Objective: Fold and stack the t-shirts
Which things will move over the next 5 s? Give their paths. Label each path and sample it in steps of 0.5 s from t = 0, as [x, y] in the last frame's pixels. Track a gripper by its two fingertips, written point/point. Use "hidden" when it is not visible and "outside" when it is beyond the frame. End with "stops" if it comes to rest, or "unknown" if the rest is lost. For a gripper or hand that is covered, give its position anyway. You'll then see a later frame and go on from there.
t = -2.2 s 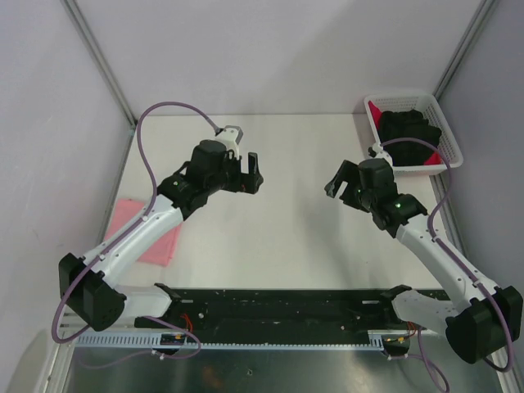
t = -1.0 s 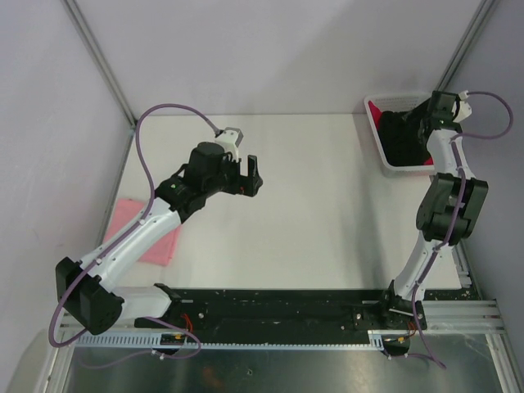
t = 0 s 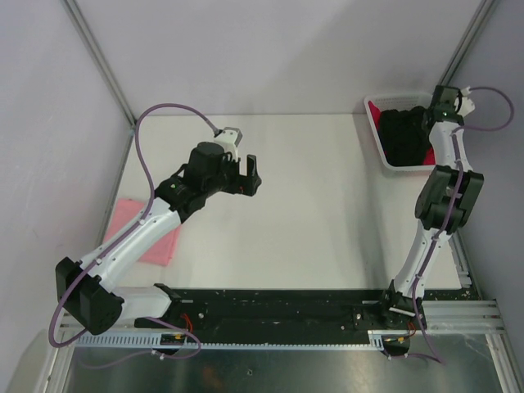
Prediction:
black t-shirt: [407, 136] [409, 108] [349, 146] [289, 195] [289, 195] [289, 195] [289, 192] [286, 188] [274, 190] [277, 186] [277, 201]
robot's left gripper: [233, 174]/[260, 180] [230, 173]/[257, 179] [228, 173]/[255, 178] [231, 177]/[258, 182] [244, 208]/[269, 210] [246, 217]/[266, 215] [257, 217]/[257, 217] [228, 168]/[228, 168] [197, 145]/[197, 145] [179, 144]/[179, 144] [197, 167]/[207, 161]
robot's right gripper: [421, 129]/[421, 129] [437, 67]/[438, 68] [352, 110]/[352, 110] [312, 157]/[333, 164] [313, 213]/[327, 216] [298, 226]/[309, 227] [305, 230]/[309, 230] [333, 191]/[333, 191] [363, 178]/[363, 178] [387, 163]/[387, 163] [368, 178]/[368, 178]

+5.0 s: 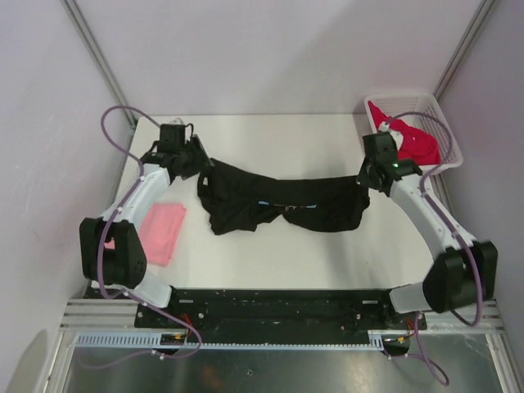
black t-shirt: [277, 202] [277, 203] [277, 203] [277, 202] [275, 203] [271, 205] [271, 205] [271, 205] [270, 204] [267, 198] [259, 181]
robot's left gripper: [199, 171]/[212, 164] [205, 211]/[218, 206] [211, 222]/[221, 215] [216, 210]/[216, 210] [188, 181]/[188, 181] [185, 203]/[185, 203] [184, 203]/[184, 203] [184, 204]/[184, 204] [184, 204]/[184, 204] [179, 176]/[179, 176] [121, 127]/[121, 127]
robot's right gripper: [366, 181]/[366, 181] [356, 192]/[356, 192] [356, 192]/[356, 192] [358, 191]/[358, 191] [360, 203]/[364, 204] [360, 222]/[370, 227] [363, 232]/[371, 238] [359, 226]/[366, 233] [357, 230]/[359, 232] [376, 190]/[376, 190] [423, 136]/[423, 136]

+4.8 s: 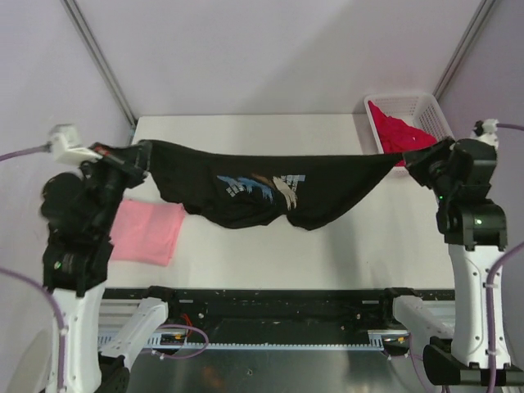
black t-shirt: [261, 185] [258, 173] [267, 143] [260, 72] [277, 160] [277, 187] [283, 189] stops
robot's left gripper: [148, 141]/[148, 141] [125, 80]/[125, 80] [181, 33]/[181, 33] [123, 18]/[123, 18] [187, 209]/[187, 209] [200, 232]/[200, 232] [217, 251]/[217, 251] [217, 250]/[226, 246] [215, 246]/[223, 244] [226, 262]/[234, 262] [232, 264]/[239, 264]
robot's right gripper: [407, 154]/[407, 154] [427, 102]/[427, 102] [390, 75]/[390, 75] [406, 80]/[406, 80] [368, 211]/[368, 211] [374, 234]/[374, 234] [388, 240]/[388, 240] [387, 238]/[387, 238] [383, 236]/[383, 236] stops

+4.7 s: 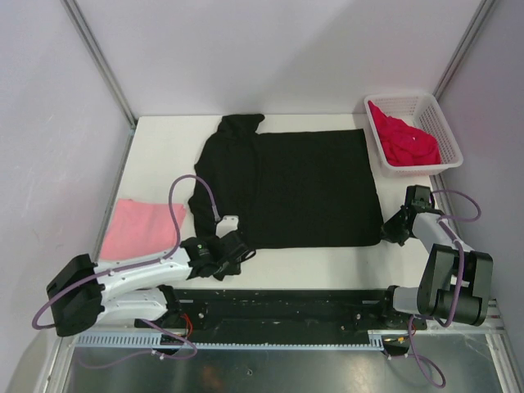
robot's left gripper: [230, 265]/[238, 266] [231, 262]/[237, 262] [246, 251]/[246, 251] [250, 246]/[259, 247] [231, 261]/[240, 259] [235, 263]/[240, 261] [216, 253]/[216, 253] [200, 259]/[200, 259] [192, 260]/[206, 253] [198, 262]/[211, 255] [200, 261]/[213, 254]
robot's right gripper: [382, 237]/[382, 237] [381, 236]/[381, 236] [380, 237]/[380, 237] [380, 237]/[380, 237] [378, 236]/[378, 236] [377, 236]/[377, 236] [378, 236]/[378, 236] [384, 238]/[384, 238] [344, 223]/[354, 228] [259, 273]/[268, 267] [234, 278]/[244, 270]

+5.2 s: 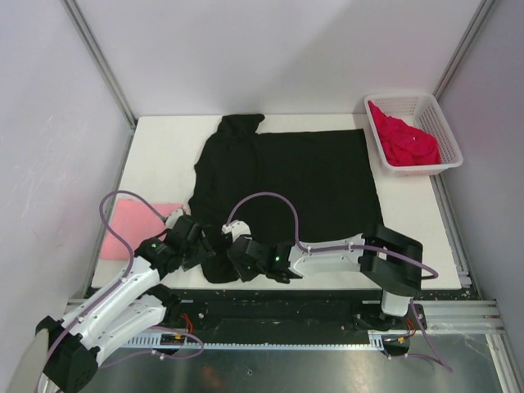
robot's left gripper: [198, 259]/[212, 251] [207, 240]/[208, 240] [200, 222]/[218, 213] [212, 245]/[224, 240] [208, 246]/[219, 241] [206, 249]/[220, 242] [213, 245]/[219, 242] [215, 236]/[217, 235] [211, 220]/[213, 219] [206, 211]/[219, 202] [209, 206]/[220, 200]
robot's right gripper: [237, 271]/[240, 269] [239, 237]/[239, 237] [243, 230]/[246, 229] [243, 227]/[249, 226] [243, 237]/[250, 235] [237, 237]/[245, 235] [240, 234]/[247, 232] [241, 231]/[241, 231] [245, 214]/[245, 214] [250, 202]/[256, 201] [251, 208]/[260, 206]

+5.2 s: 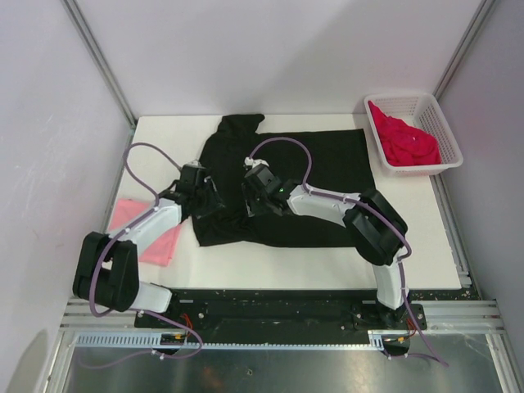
robot's left gripper: [213, 210]/[224, 205] [215, 218]/[227, 214] [220, 210]/[222, 209] [218, 195]/[218, 195] [219, 199]/[219, 199] [222, 197]/[222, 197] [210, 199]/[225, 194] [207, 220]/[220, 215] [214, 207]/[227, 202] [221, 192]/[234, 190] [225, 197]/[238, 195]
robot's right gripper: [248, 211]/[257, 209] [246, 213]/[254, 210] [251, 212]/[251, 212] [256, 211]/[256, 211] [260, 201]/[260, 201] [265, 200]/[265, 200] [266, 205]/[272, 204] [282, 195]/[291, 193] [324, 192]/[333, 194] [349, 198]/[358, 201] [354, 206]/[364, 210]

